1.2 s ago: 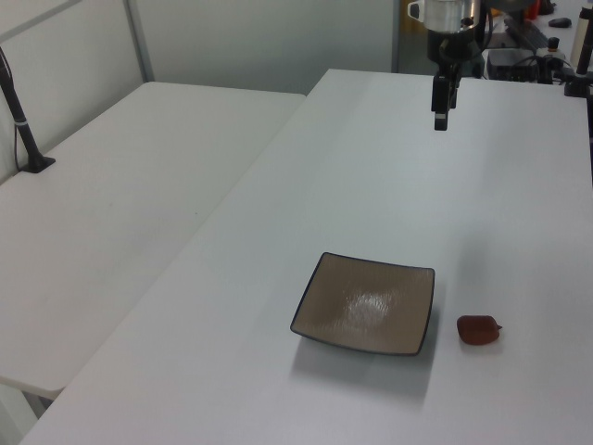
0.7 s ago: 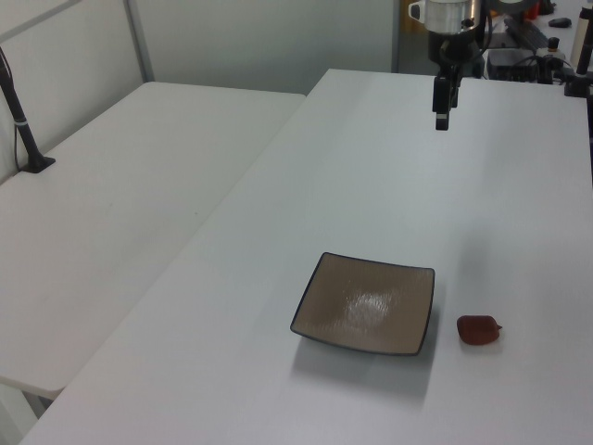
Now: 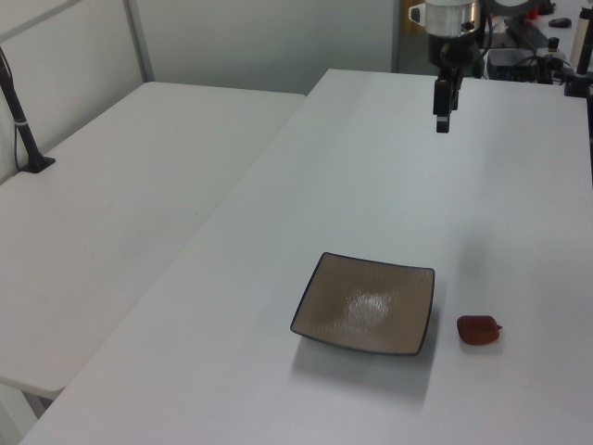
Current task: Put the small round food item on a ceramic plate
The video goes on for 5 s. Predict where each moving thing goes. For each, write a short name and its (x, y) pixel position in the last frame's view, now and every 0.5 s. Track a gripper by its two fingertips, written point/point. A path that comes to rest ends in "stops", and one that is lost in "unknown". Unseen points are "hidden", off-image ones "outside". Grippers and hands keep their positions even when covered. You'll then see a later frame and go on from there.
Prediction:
small reddish-brown food item: (478, 330) (478, 330) (478, 330) (478, 330) (479, 331) (479, 331) (467, 312) (423, 282) (351, 295) (342, 295) (342, 295)
gripper: (452, 112)/(443, 133) (443, 144)/(439, 164) (455, 196)/(464, 222) (467, 270)/(482, 301) (472, 316)/(490, 351) (478, 334)/(485, 348) (467, 318)/(470, 324) (428, 283)/(429, 290) (396, 274)/(389, 300) (408, 245)/(398, 275) (435, 166)/(423, 193)

